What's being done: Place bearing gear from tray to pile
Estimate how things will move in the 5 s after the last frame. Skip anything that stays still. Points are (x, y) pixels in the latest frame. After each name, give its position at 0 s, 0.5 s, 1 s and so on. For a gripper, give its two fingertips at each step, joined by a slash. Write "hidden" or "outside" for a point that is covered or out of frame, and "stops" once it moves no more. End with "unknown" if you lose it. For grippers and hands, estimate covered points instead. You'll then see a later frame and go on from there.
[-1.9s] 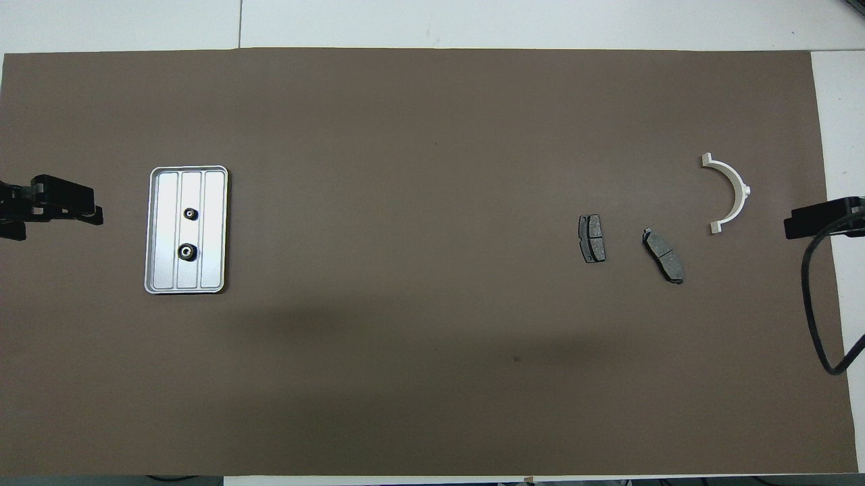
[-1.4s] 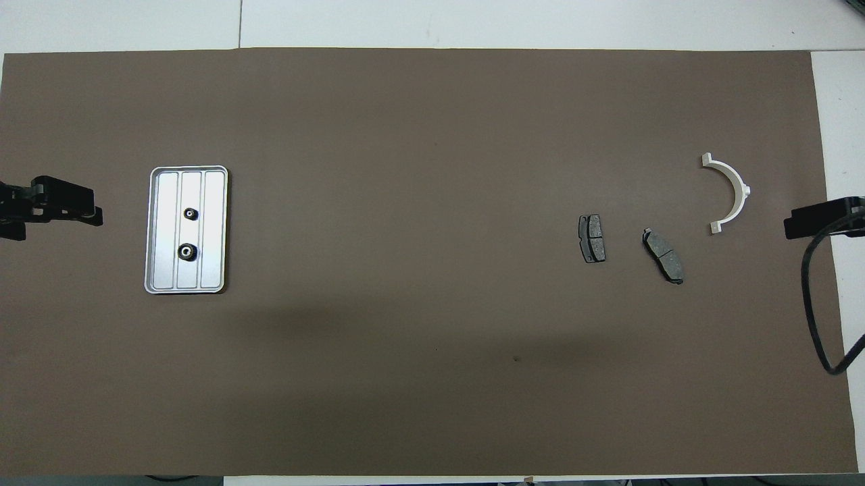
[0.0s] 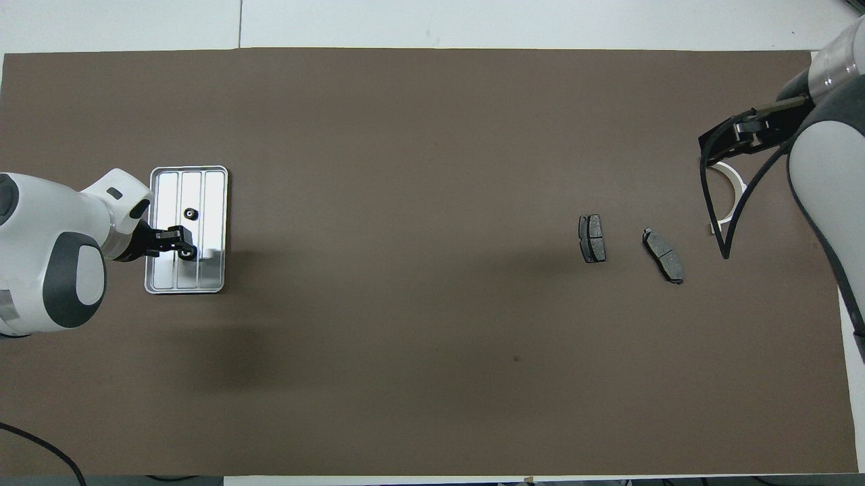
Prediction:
large black bearing gear: (186, 251) (186, 251) (186, 251) (191, 247) (225, 229) (307, 203) hidden hidden hidden hidden (387, 224)
robot's left gripper: (184, 243)/(154, 248) (194, 244)/(164, 249) (194, 246)/(170, 250) (193, 249)/(175, 252) (224, 220)/(206, 226) (331, 192)/(316, 202) (391, 205)/(376, 216) (392, 214)/(378, 224) (393, 216)/(379, 227) (388, 200)/(352, 230) (250, 200)/(202, 221)
robot's right gripper: (782, 144)/(708, 157) (768, 135)/(697, 147) (734, 127)/(666, 141) (722, 126)/(656, 140) (715, 128)/(651, 142) (715, 128)/(650, 142) (711, 130)/(647, 144) (696, 133)/(635, 147) (681, 137)/(622, 150) (654, 135)/(596, 143) (585, 146)/(529, 145)

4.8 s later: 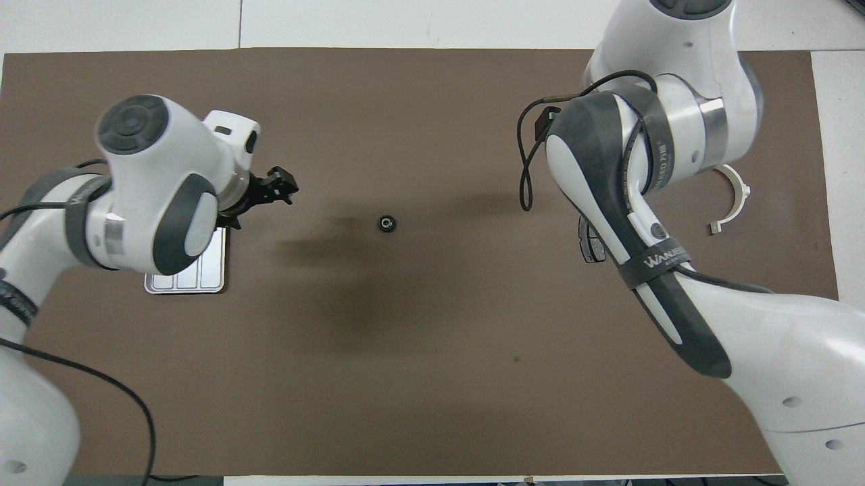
small black bearing gear: hidden (191, 213) (191, 213) (191, 213) (191, 213) (190, 213) (184, 212) (166, 211) (167, 210) (180, 205) (212, 203)
robot's left gripper: (301, 197)/(255, 221) (194, 206)/(153, 216) (196, 201)/(168, 208) (194, 203)/(169, 209) (200, 209)/(176, 214) (195, 211)/(183, 214) (185, 209)/(173, 212) (171, 207)/(158, 211) (172, 206)/(159, 210) (183, 201)/(170, 206) (214, 199)/(202, 205)
robot's right gripper: (612, 140)/(555, 143) (528, 164)/(474, 158) (452, 204)/(403, 196) (424, 221)/(378, 211) (415, 225)/(371, 214) (412, 228)/(369, 217) (410, 229)/(371, 218) (403, 226)/(373, 217) (395, 221)/(378, 216) (399, 216)/(383, 212) (466, 158)/(448, 155)

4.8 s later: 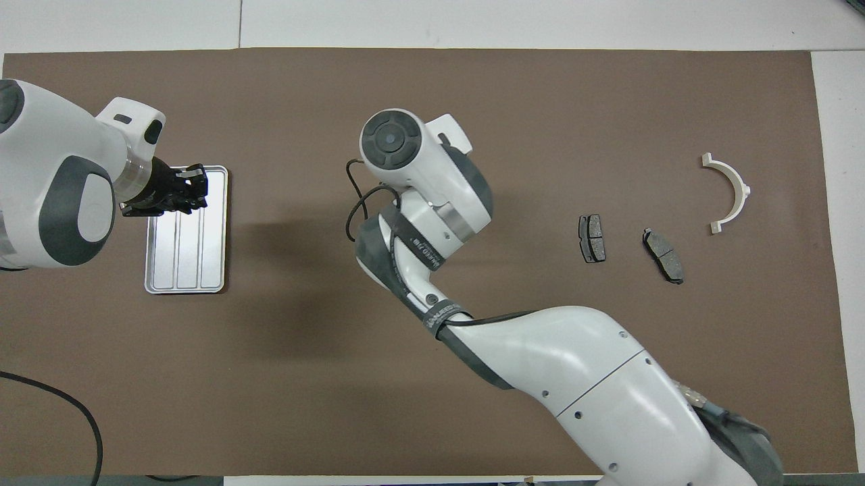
small black bearing gear: (197, 204) (244, 201) hidden hidden hidden hidden (383, 207) stops
robot's left gripper: (199, 200)/(187, 205) (298, 200)/(287, 207) (384, 205)/(374, 212) (386, 200)/(376, 207) (388, 189)/(361, 209) (360, 151)/(325, 183) (362, 154)/(327, 185) stops
robot's right gripper: (436, 181)/(419, 178) (523, 128)/(505, 126) (556, 120)/(538, 120) (569, 120)/(552, 120) (579, 120)/(563, 121) (580, 127)/(563, 128) (589, 120)/(570, 119) (671, 110)/(653, 112) (671, 115)/(654, 117) (674, 121)/(657, 122) (666, 140)/(648, 143)

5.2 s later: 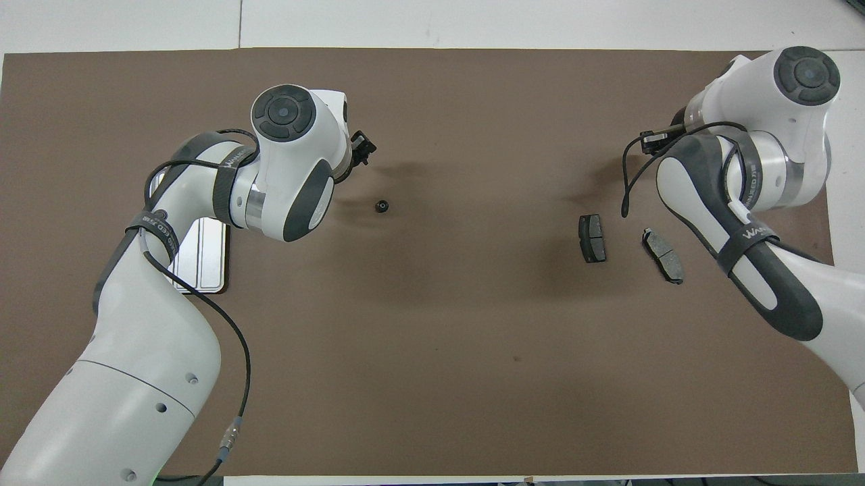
robot's left gripper: (359, 160)/(324, 191) (359, 161)/(324, 192) (359, 161)/(324, 192) (359, 161)/(324, 192) (358, 161)/(323, 191) (355, 160)/(321, 191) (355, 159)/(321, 190) (338, 153)/(303, 186) (249, 148)/(205, 180) (168, 172)/(112, 202) (127, 199)/(62, 224)
robot's right gripper: (661, 151)/(644, 154) (645, 165)/(628, 167) (642, 159)/(625, 162) (644, 157)/(627, 159) (643, 156)/(627, 158) (644, 156)/(626, 158) (671, 150)/(625, 155) (692, 141)/(638, 150) (671, 140)/(611, 143) (561, 178)/(505, 172) (476, 206)/(424, 202)

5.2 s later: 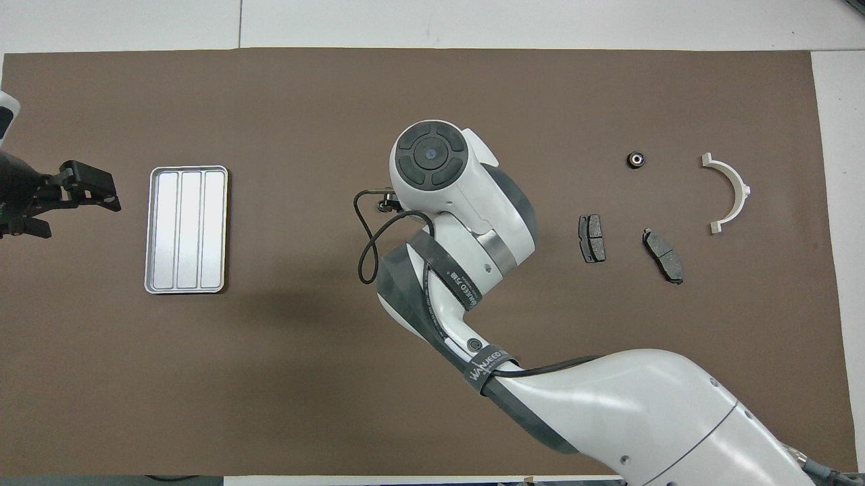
robot's right gripper: (452, 213)/(402, 209) (425, 213)/(378, 210) (412, 214)/(366, 212) (410, 207)/(368, 205) (405, 206)/(364, 204) (398, 205)/(368, 204) (389, 204)/(373, 203) (387, 204)/(375, 203) (432, 178)/(420, 178) (497, 139)/(484, 140) (556, 130)/(544, 132)

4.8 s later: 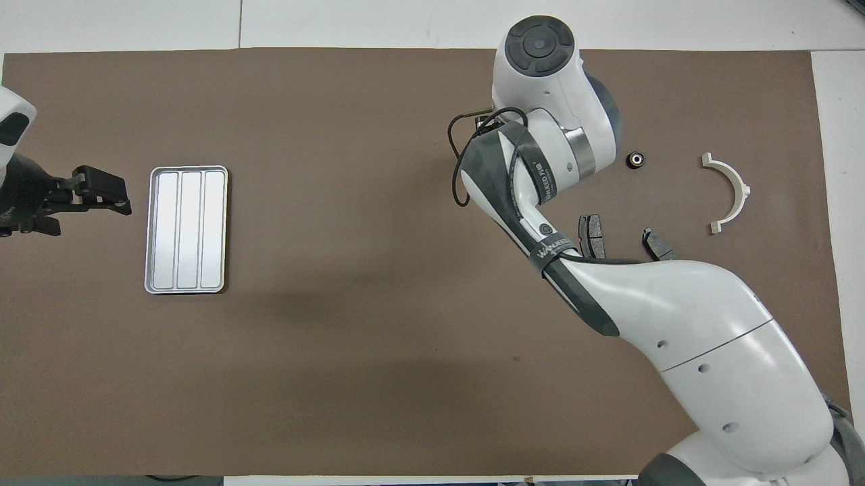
robot's right gripper: (530, 132)/(518, 134) (575, 141)/(561, 143) (604, 131)/(589, 133) (622, 121)/(608, 123) (601, 136)/(589, 138) (597, 155)/(585, 156) (597, 160)/(585, 161) (615, 161)/(585, 164) (690, 135)/(631, 140) (765, 160)/(691, 164) (811, 167)/(733, 168)

